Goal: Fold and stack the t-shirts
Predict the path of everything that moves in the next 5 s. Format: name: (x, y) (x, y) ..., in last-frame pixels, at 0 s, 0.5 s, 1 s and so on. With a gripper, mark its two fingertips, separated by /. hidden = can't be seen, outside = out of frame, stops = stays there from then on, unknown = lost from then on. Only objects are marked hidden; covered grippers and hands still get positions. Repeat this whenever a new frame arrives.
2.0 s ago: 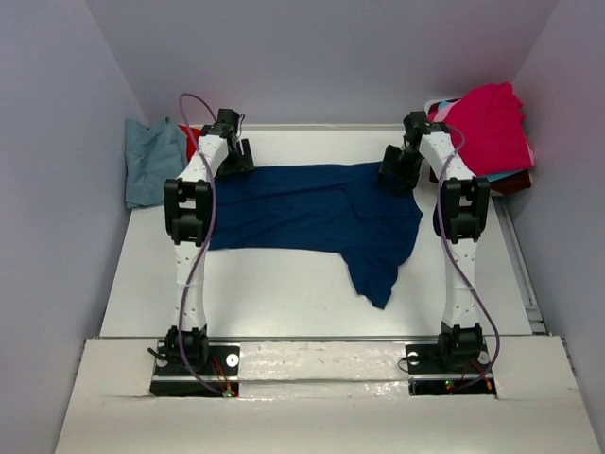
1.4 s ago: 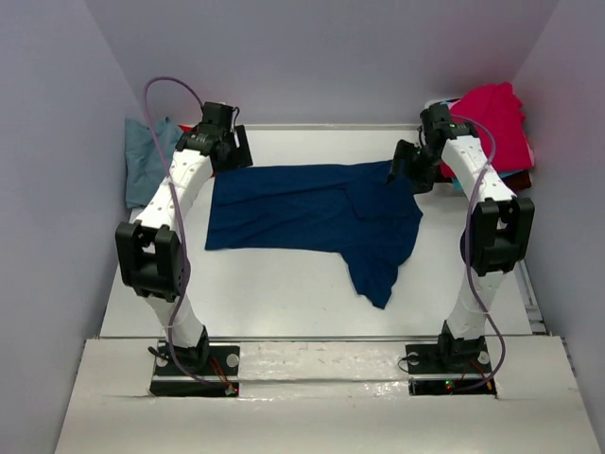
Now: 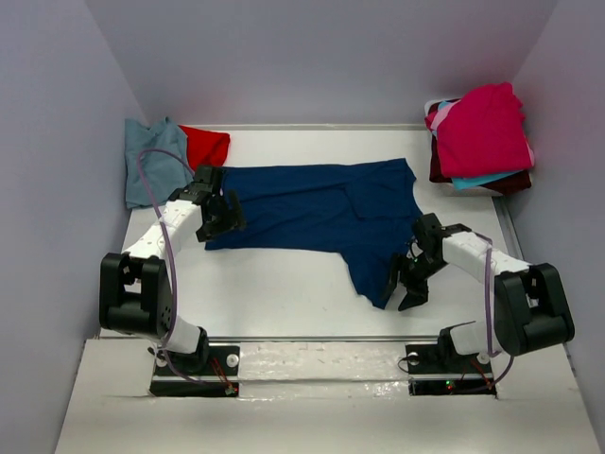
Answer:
navy blue t-shirt: (327, 215) (327, 215) (324, 212) (322, 209) (318, 207) (315, 204) stops
robot's left gripper: (216, 237)/(241, 228) (216, 236)/(242, 227) (217, 235)/(242, 226) (220, 236)/(245, 227) (221, 236)/(246, 227) (221, 236)/(246, 228) (221, 238)/(246, 230) (207, 243)/(231, 233) (205, 250)/(227, 238) (208, 250)/(229, 238) (204, 254)/(224, 242)
robot's right gripper: (380, 300)/(397, 309) (377, 295)/(388, 301) (381, 295)/(381, 295) (380, 236)/(380, 236) (374, 223)/(374, 223) (378, 195)/(378, 195) (391, 190)/(391, 190) stops

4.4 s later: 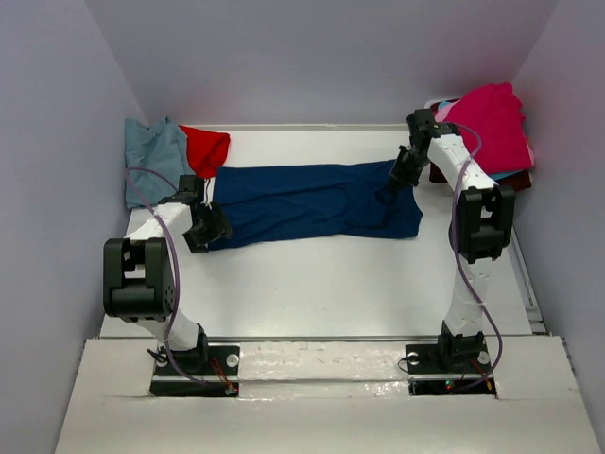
navy blue t-shirt: (314, 201) (314, 201) (314, 201) (314, 201) (315, 199) (317, 196) (318, 194) stops
robot's left gripper: (208, 249)/(229, 238) (204, 253)/(225, 241) (208, 250)/(219, 243) (213, 247)/(213, 247) (211, 226)/(211, 226) (213, 204)/(213, 204) (215, 194)/(215, 194) (215, 178)/(215, 178) (221, 187)/(222, 187) (213, 194)/(235, 183) (219, 180)/(243, 171)
robot's right gripper: (389, 190)/(389, 190) (388, 190)/(388, 190) (388, 190)/(388, 190) (389, 191)/(389, 191) (389, 191)/(389, 191) (390, 182)/(390, 182) (391, 172)/(391, 172) (395, 174)/(395, 174) (396, 174)/(396, 174) (385, 173)/(403, 183) (385, 185)/(397, 191)

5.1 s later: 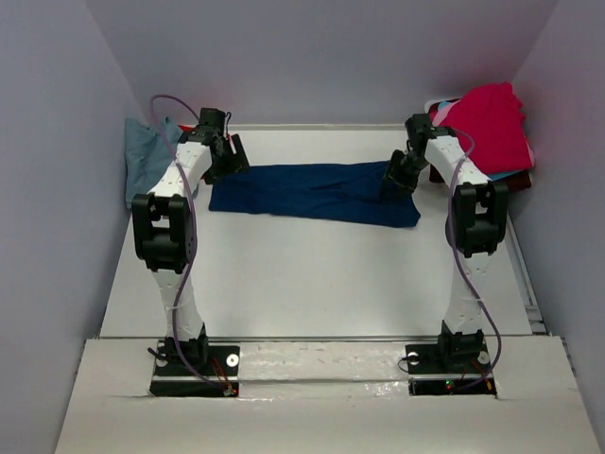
robot's left gripper: (222, 182)/(245, 173) (223, 187)/(246, 179) (223, 188)/(247, 180) (223, 190)/(247, 183) (224, 192)/(247, 184) (224, 192)/(247, 184) (223, 192)/(247, 185) (223, 195)/(246, 188) stops
robot's right gripper: (381, 191)/(392, 197) (369, 193)/(380, 199) (372, 186)/(381, 190) (374, 190)/(379, 193) (374, 196)/(382, 199) (377, 188)/(377, 188) (366, 174)/(366, 174) (359, 168)/(359, 168) (354, 159)/(356, 160) (360, 165)/(371, 171) (371, 164)/(383, 169)

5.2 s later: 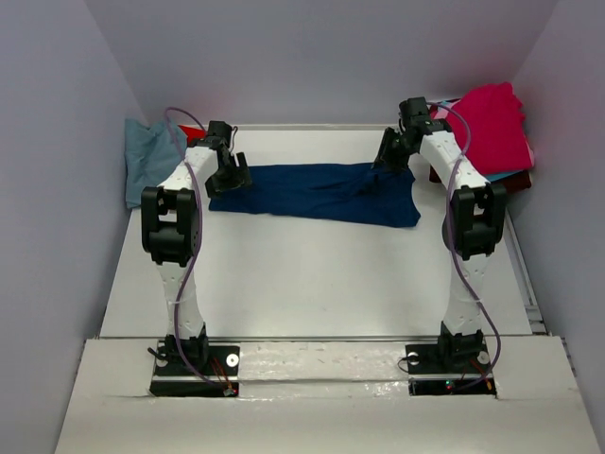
robot's right gripper: (373, 168)/(381, 171) (370, 173)/(379, 176) (368, 176)/(376, 180) (366, 186)/(368, 187) (363, 168)/(363, 168) (355, 167)/(355, 167) (351, 165)/(352, 166) (347, 159)/(350, 161) (343, 154)/(358, 164) (353, 130)/(371, 139) (369, 180)/(369, 180)

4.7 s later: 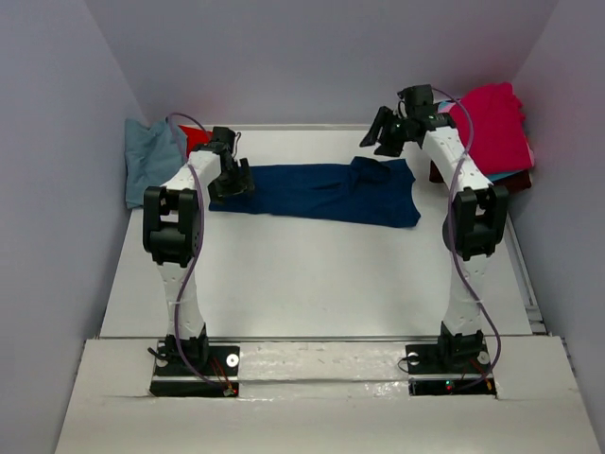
robot's right gripper: (361, 146)/(373, 152) (370, 183)/(370, 183) (368, 191)/(368, 191) (367, 174)/(367, 174) (356, 159)/(371, 167) (355, 151)/(371, 159) (371, 150)/(375, 151) (377, 175)/(377, 175) (382, 177)/(382, 177) (382, 181)/(382, 181) (379, 173)/(379, 173)

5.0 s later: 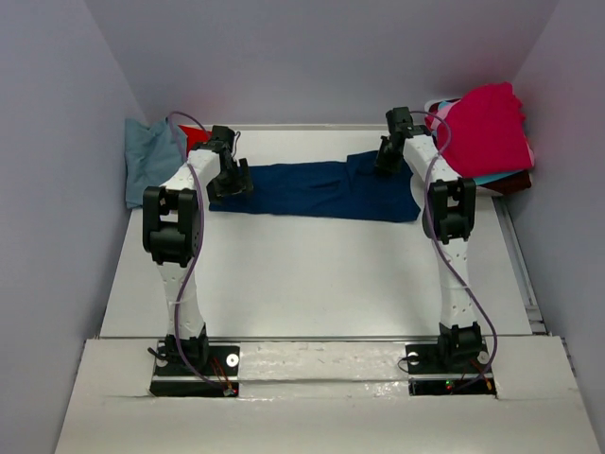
navy blue t-shirt: (321, 188) (321, 188) (321, 188) (321, 188) (321, 188) (321, 189) (321, 191) (320, 193) (318, 200) (319, 213) (320, 228)
robot's left gripper: (225, 204)/(249, 198) (225, 204)/(249, 198) (225, 204)/(249, 198) (223, 203)/(247, 197) (220, 181)/(244, 174) (224, 192)/(246, 186) (226, 205)/(243, 200) (230, 215)/(237, 213) (242, 236)/(244, 235) (263, 264)/(264, 264) (264, 296)/(287, 295)
robot's right gripper: (379, 173)/(379, 173) (370, 163)/(380, 167) (359, 152)/(379, 163) (360, 154)/(380, 165) (372, 190)/(381, 195) (376, 203)/(380, 205) (377, 213)/(380, 215) (377, 210)/(380, 212) (376, 182)/(379, 184) stops

